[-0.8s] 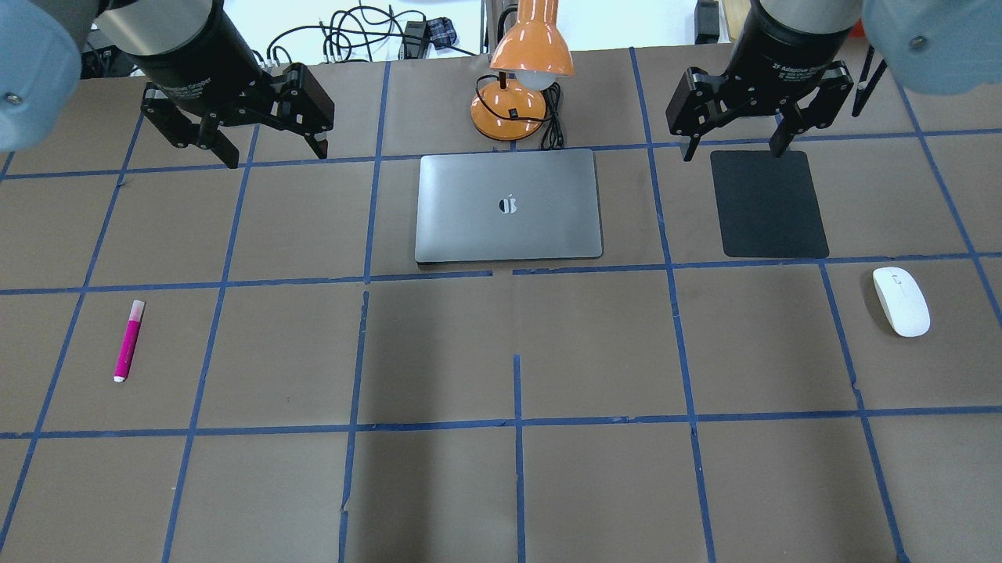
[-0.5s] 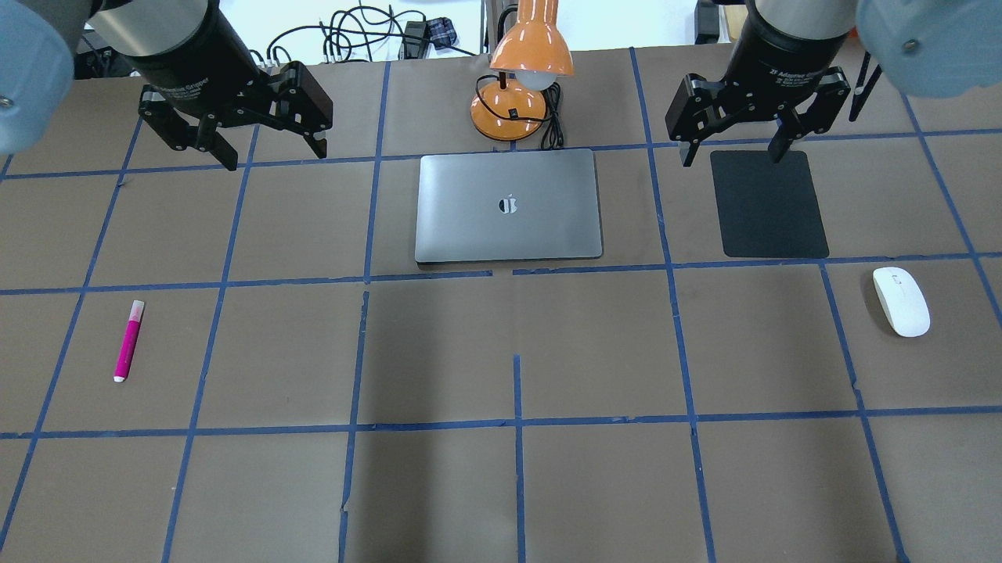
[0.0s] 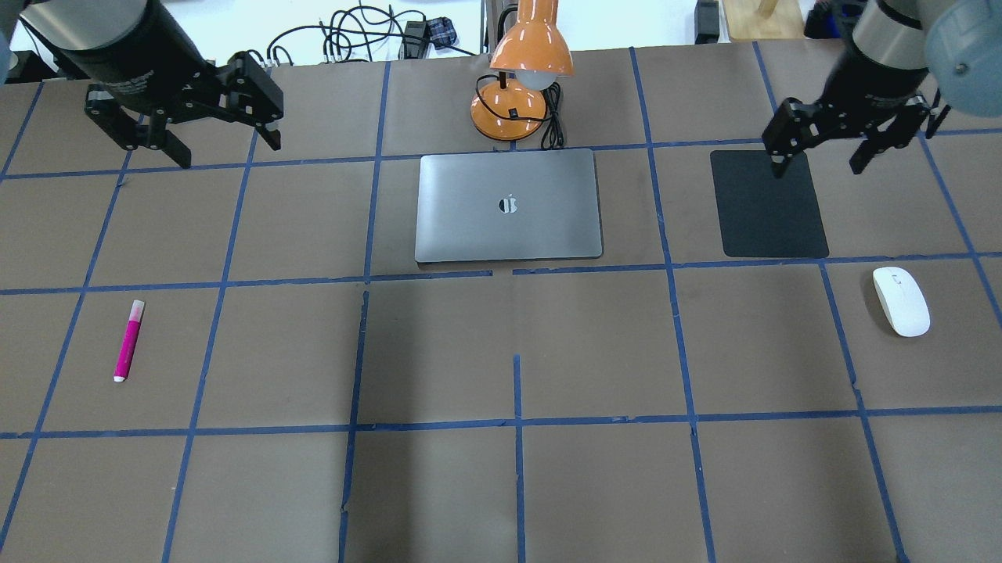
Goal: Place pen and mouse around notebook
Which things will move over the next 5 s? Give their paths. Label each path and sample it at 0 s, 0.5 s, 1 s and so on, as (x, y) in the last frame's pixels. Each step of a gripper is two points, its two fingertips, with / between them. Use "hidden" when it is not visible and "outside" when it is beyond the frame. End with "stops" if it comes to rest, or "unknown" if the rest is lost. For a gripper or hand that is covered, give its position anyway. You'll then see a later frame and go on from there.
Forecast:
pink marker pen: (128, 341) (128, 341) (128, 341) (128, 341) (128, 341) (129, 340) (127, 326) (169, 287) (284, 235) (385, 214) (458, 252)
white computer mouse: (900, 300) (900, 300) (900, 300) (900, 300) (874, 259) (822, 193) (775, 178) (766, 185) stops
robot's left gripper: (192, 162)/(274, 146) (92, 222)/(164, 200) (72, 291)/(137, 275) (93, 311)/(149, 307) (103, 341)/(156, 340) (114, 347)/(149, 345) (121, 338)/(131, 338) (160, 285)/(171, 284) (288, 245)/(297, 240) (389, 217)/(394, 208) (471, 256)/(472, 247)
robot's right gripper: (776, 171)/(850, 167) (866, 240)/(929, 230) (875, 293)/(931, 282) (874, 297)/(927, 287) (875, 276)/(913, 271) (797, 180)/(835, 176) (753, 175)/(788, 171) (747, 179)/(799, 173) (747, 154)/(804, 143) (734, 143)/(799, 130) (722, 151)/(798, 139)

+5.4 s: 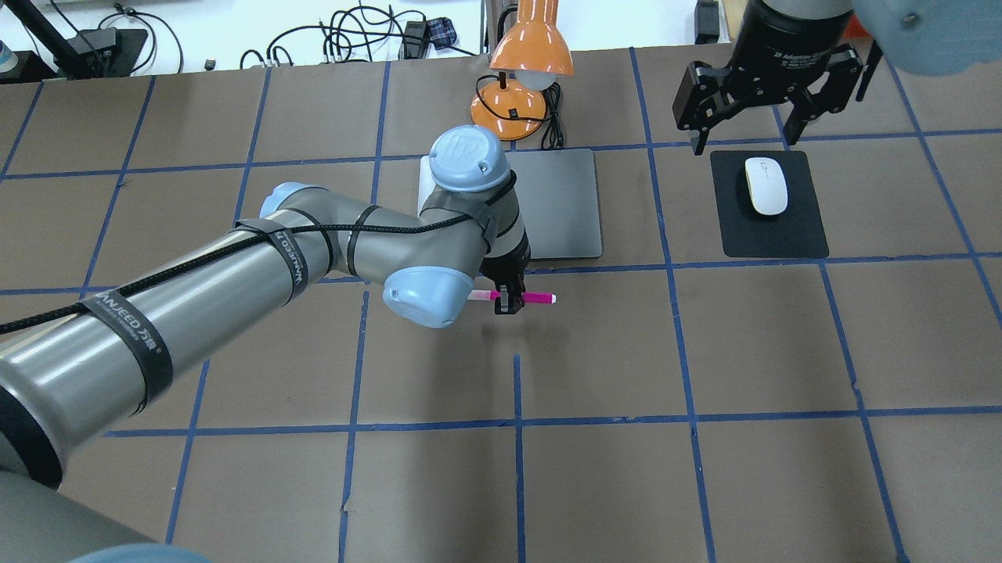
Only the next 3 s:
pink marker pen: (512, 297) (512, 319) (512, 330) stops
robot's left gripper: (518, 302)/(518, 292) (518, 329)/(519, 319) (507, 326)/(516, 285) (443, 270)/(488, 226) (315, 210)/(387, 190) (257, 199)/(334, 192) (254, 197)/(331, 190)

